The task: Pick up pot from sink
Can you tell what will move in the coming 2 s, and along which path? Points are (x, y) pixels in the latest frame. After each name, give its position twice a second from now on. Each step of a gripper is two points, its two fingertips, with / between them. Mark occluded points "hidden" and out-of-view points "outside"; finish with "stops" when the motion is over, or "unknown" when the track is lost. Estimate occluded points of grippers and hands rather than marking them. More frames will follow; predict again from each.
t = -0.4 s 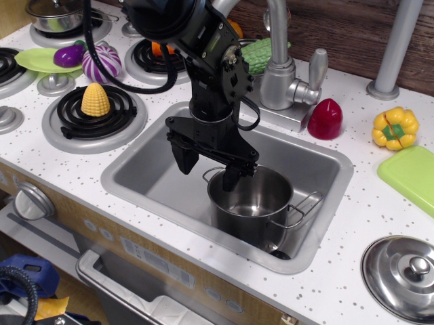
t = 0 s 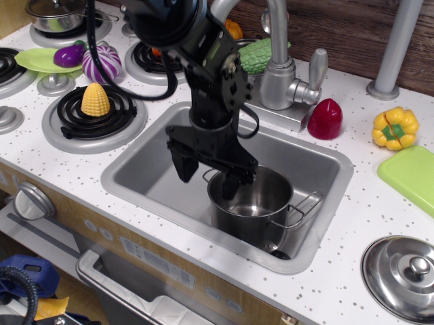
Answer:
steel pot: (250, 207) (249, 207) (245, 208) (243, 202) (221, 176)
black robot gripper: (186, 181)/(228, 199) (187, 204)/(225, 214) (198, 216)/(214, 214) (197, 198)/(209, 200) (177, 158)/(187, 162)

